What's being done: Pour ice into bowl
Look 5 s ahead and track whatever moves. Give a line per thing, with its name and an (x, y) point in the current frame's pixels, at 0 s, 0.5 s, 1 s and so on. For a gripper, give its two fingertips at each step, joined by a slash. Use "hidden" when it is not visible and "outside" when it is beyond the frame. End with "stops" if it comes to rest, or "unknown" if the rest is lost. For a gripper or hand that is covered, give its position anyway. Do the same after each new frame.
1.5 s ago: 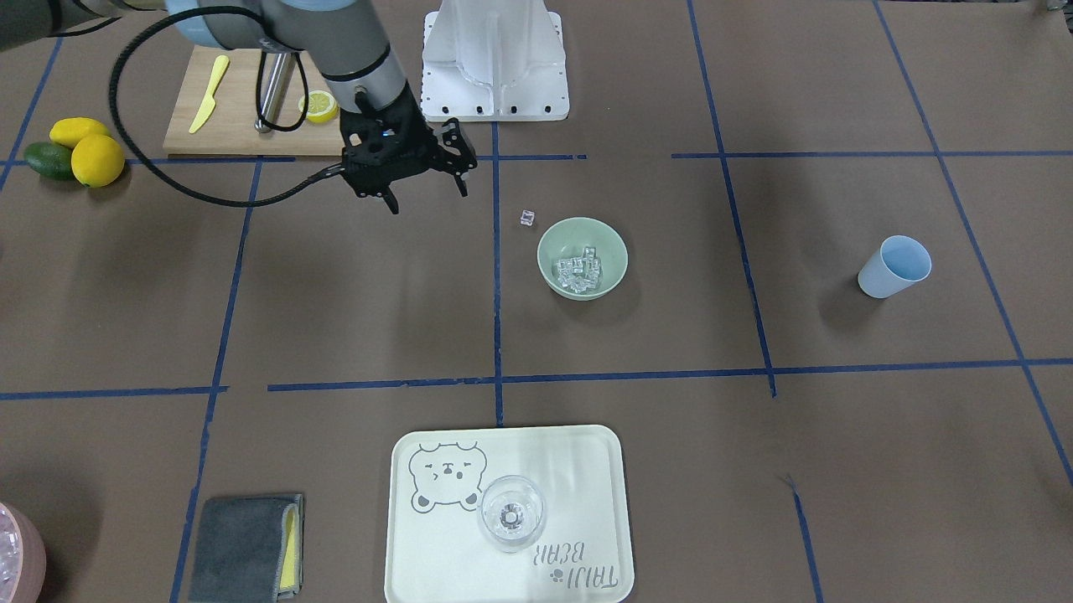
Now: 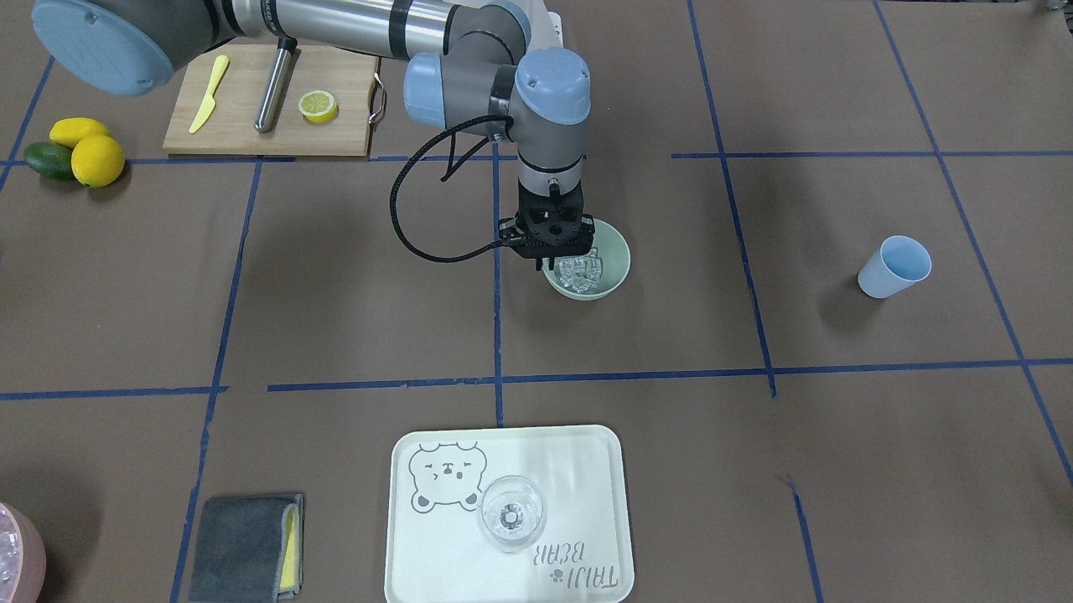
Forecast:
green bowl with ice: (585, 260) (591, 261) (498, 267) (394, 273) (290, 279) (221, 282) (157, 284) (136, 286) stops
robot's right gripper: (552, 266)/(534, 267) (547, 263)/(544, 264) (523, 245)/(520, 246) (434, 252)/(431, 253) (256, 290)/(254, 291) (124, 285)/(121, 286) (91, 296)/(88, 297) (91, 300)/(87, 301) (96, 296)/(43, 313) outside outside

